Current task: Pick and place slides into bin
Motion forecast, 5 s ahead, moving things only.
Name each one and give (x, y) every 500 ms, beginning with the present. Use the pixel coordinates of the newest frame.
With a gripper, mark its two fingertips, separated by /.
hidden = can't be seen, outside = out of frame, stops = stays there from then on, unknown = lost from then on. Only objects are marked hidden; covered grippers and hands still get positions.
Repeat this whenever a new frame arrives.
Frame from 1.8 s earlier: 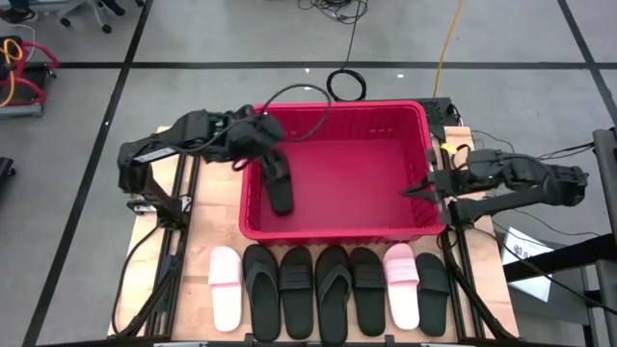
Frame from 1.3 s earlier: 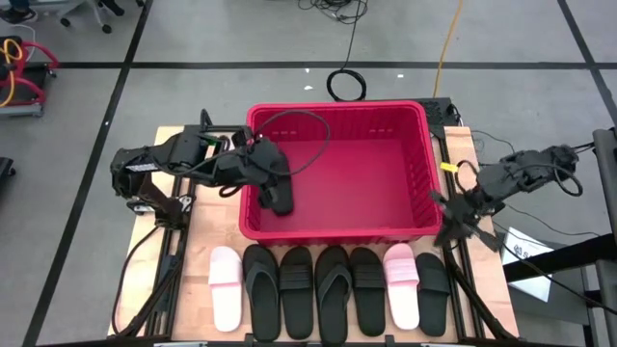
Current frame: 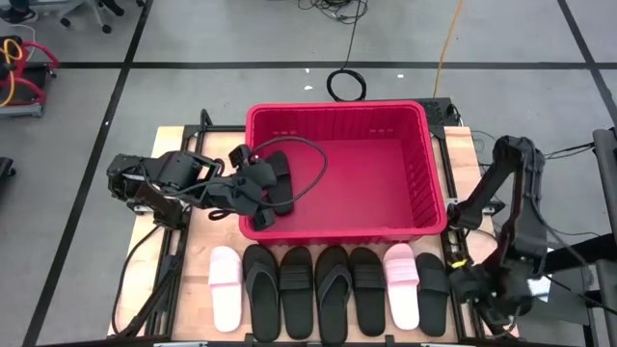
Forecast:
black slide sandal: (433, 294) (433, 294) (433, 294) (433, 294) (433, 294) (432, 289) (432, 287) (433, 300) (430, 312) (402, 292) (371, 228)
robot's left gripper: (277, 176)/(282, 191) (277, 182)/(282, 198) (277, 185)/(280, 201) (277, 185)/(280, 201) (277, 185)/(280, 201) (277, 185)/(280, 201) (277, 185)/(280, 201) (277, 185)/(280, 201) (276, 193)/(278, 209) stops
robot's right gripper: (462, 305)/(462, 305) (443, 305)/(443, 304) (435, 303)/(432, 291) (431, 290)/(430, 277) (429, 291)/(428, 279) (434, 274)/(435, 264) (435, 267)/(435, 267) (441, 279)/(441, 279) (434, 303)/(434, 303) (393, 267)/(393, 267) (360, 187)/(360, 187)

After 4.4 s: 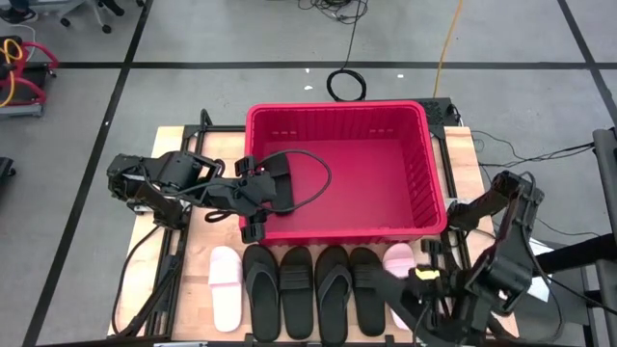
black slide sandal: (409, 305) (377, 240) (345, 176) (328, 172) (310, 172) stops
robot's left gripper: (276, 194)/(278, 210) (277, 193)/(280, 209) (276, 191)/(280, 206) (267, 176)/(272, 191) (268, 172)/(271, 189) (268, 165)/(272, 181) (268, 160)/(273, 175) (269, 161)/(273, 177) stops
robot's right gripper: (402, 280)/(402, 280) (366, 204)/(366, 204) (339, 155)/(339, 155) (324, 153)/(324, 153) (307, 153)/(307, 153) (308, 156)/(308, 156) stops

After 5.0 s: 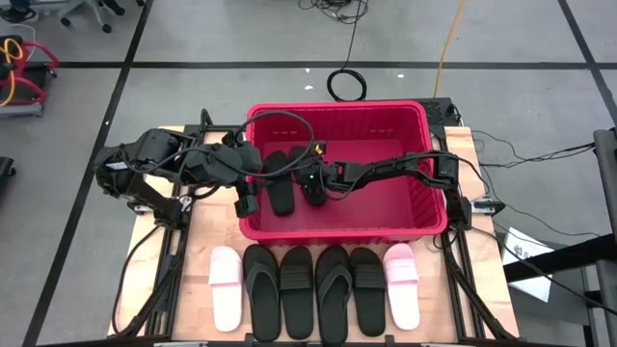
robot's left gripper: (269, 166)/(273, 181) (269, 166)/(273, 181) (270, 168)/(273, 184) (270, 168)/(273, 184) (270, 170)/(273, 186) (269, 170)/(273, 186) (269, 170)/(272, 186) (269, 170)/(273, 186) (267, 171)/(270, 186) (264, 172)/(267, 188) (261, 186)/(263, 203)
robot's right gripper: (305, 160)/(305, 160) (304, 162)/(304, 158) (307, 159)/(309, 150) (302, 169)/(303, 159) (301, 168)/(302, 158) (300, 165)/(301, 155) (304, 172)/(305, 162) (303, 175)/(303, 166) (305, 172)/(306, 162) (316, 158)/(318, 147) (333, 186)/(335, 174)

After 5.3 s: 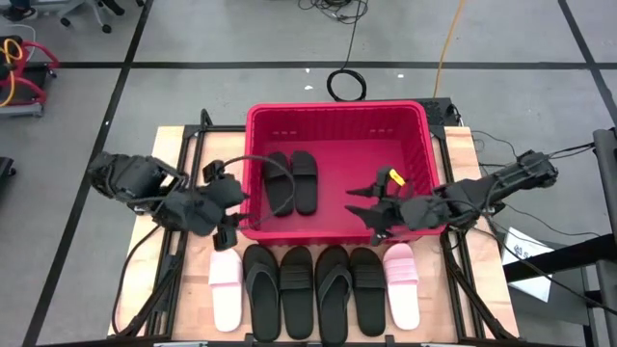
pink slide sandal: (226, 288) (226, 288) (226, 288) (225, 287) (224, 285) (224, 283) (220, 276) (220, 276) (220, 276) (220, 275) (219, 282)
robot's left gripper: (250, 199)/(253, 215) (230, 246)/(233, 262) (216, 270)/(219, 285) (215, 273)/(218, 286) (215, 277)/(217, 290) (213, 268)/(215, 280) (209, 257)/(212, 270) (212, 262)/(214, 274) (213, 260)/(216, 273) (213, 261)/(214, 268) (213, 266)/(213, 266)
robot's right gripper: (346, 206)/(347, 193) (366, 231)/(365, 217) stops

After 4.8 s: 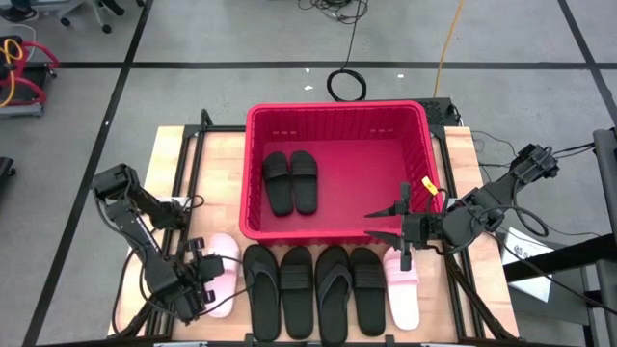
pink slide sandal: (220, 275) (219, 292) (228, 303) (261, 248) (307, 188) (324, 187) (331, 184) (332, 182) (333, 179) (337, 170) (351, 156)
robot's left gripper: (214, 264)/(214, 265) (211, 280)/(211, 280) (222, 279)/(222, 279) (257, 222)/(257, 222) (299, 169)/(299, 169) (322, 168)/(322, 168) (325, 168)/(325, 168) (326, 171)/(326, 171) (326, 172)/(326, 172) (325, 169)/(329, 177) (322, 170)/(327, 181)
robot's right gripper: (365, 231)/(365, 218) (365, 231)/(365, 218) (365, 231)/(365, 218) (364, 229)/(365, 216) (353, 208)/(355, 195) (345, 194)/(348, 181) (341, 184)/(345, 173) (345, 170)/(349, 163) (347, 166)/(347, 166) (347, 164)/(347, 164) (359, 145)/(359, 145)

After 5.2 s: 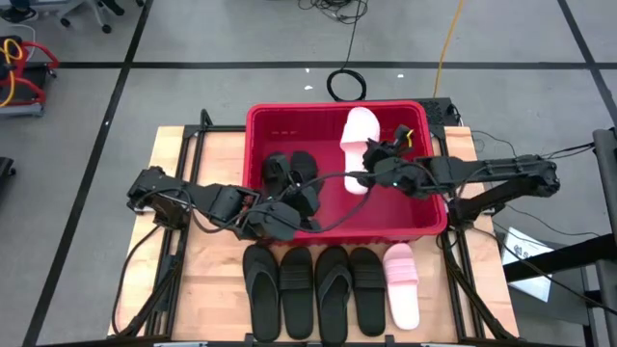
pink slide sandal: (360, 150) (362, 168) (368, 175) (368, 175) (370, 175) stops
robot's right gripper: (367, 141)/(367, 141) (367, 157)/(367, 157) (372, 163)/(372, 163) (373, 164)/(373, 164) (372, 166)/(374, 163) (371, 169)/(375, 160) (369, 166)/(374, 158) (376, 181)/(380, 169) (401, 256)/(397, 243) (432, 305)/(423, 293) (428, 305)/(420, 295)

